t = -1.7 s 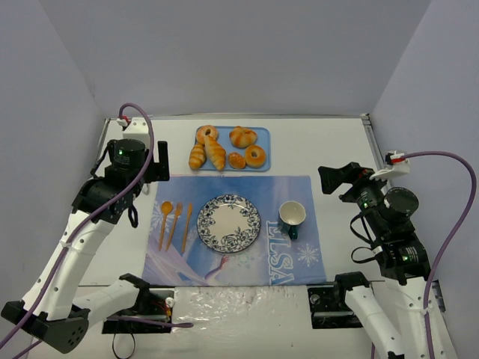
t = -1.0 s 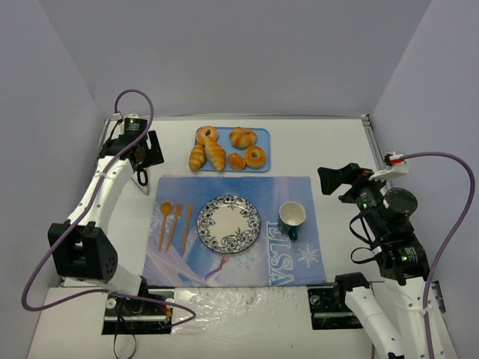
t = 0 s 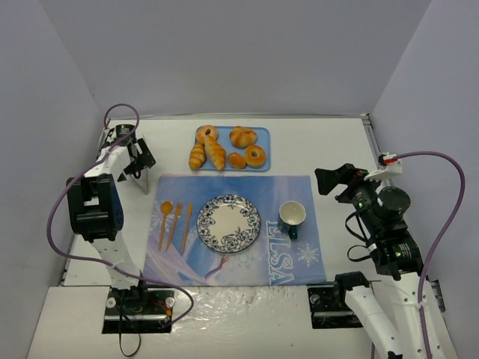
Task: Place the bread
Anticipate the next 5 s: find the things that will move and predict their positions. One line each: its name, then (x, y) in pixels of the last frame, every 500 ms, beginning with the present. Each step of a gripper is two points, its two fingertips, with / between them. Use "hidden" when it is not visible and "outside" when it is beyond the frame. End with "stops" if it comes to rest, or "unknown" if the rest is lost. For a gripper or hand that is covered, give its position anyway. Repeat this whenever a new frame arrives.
metal tongs: (136, 165) (136, 165) (136, 166) (135, 166) (137, 160) (140, 145) (152, 136) (178, 144) (187, 151) (193, 154) (197, 157)
left gripper: (120, 147)/(141, 138) (121, 147)/(143, 140) (122, 148)/(143, 141) (125, 148)/(140, 143) (129, 143)/(140, 139) (133, 129)/(144, 126) (146, 117)/(158, 116) (174, 122)/(186, 124) (185, 131)/(197, 134) (192, 136)/(205, 140) (198, 140)/(210, 145)

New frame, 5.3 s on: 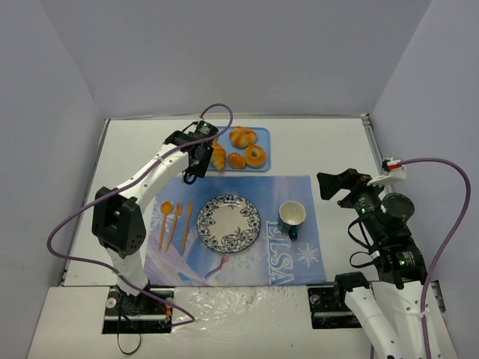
metal tongs: (199, 159) (200, 158) (197, 155) hidden (210, 222) (219, 227) (223, 229) (218, 223) (210, 183) (215, 164) (221, 153)
small striped croissant: hidden hidden hidden hidden (231, 197) (240, 208) (242, 212) stops
left gripper: (201, 143)/(213, 148) (203, 142)/(213, 147) (200, 138)/(210, 143) (195, 149)/(206, 154) (212, 199)/(222, 206) (223, 210)/(233, 219) (228, 215)/(239, 223) (224, 199)/(238, 208) (212, 161)/(228, 167) (215, 145)/(230, 150) (220, 137)/(235, 142)

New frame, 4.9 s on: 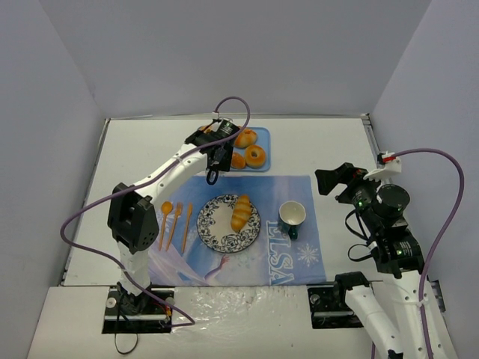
metal tongs: (221, 153) (223, 153) (221, 155) (218, 155) hidden (198, 185) (201, 211) (203, 227) (198, 233) stops
large striped croissant: hidden hidden hidden hidden (212, 147) (211, 165) (219, 194) (223, 210) (217, 214) stops
left gripper: (219, 137)/(234, 141) (223, 138)/(237, 143) (222, 139)/(234, 143) (221, 139)/(231, 143) (214, 135)/(224, 138) (200, 152)/(211, 156) (201, 188)/(211, 193) (202, 209)/(213, 214) (197, 215)/(207, 221) stops

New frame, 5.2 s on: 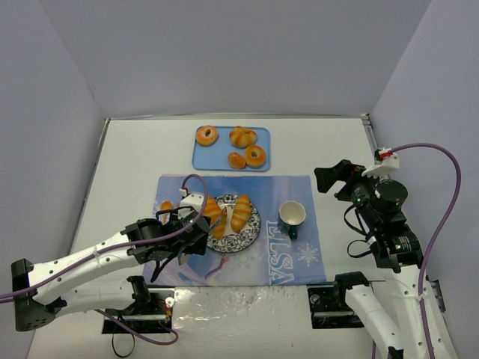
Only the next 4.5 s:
metal tongs: (198, 236) (181, 187) (163, 162) (141, 153) (138, 160) stops
left gripper: (194, 212)/(210, 218) (171, 161)/(187, 164) (153, 138)/(168, 139) (135, 134)/(149, 131) (127, 140)/(142, 137) (124, 142)/(145, 135) (118, 133)/(141, 126) (119, 115)/(146, 109) (167, 128)/(199, 130) (180, 141)/(211, 147)

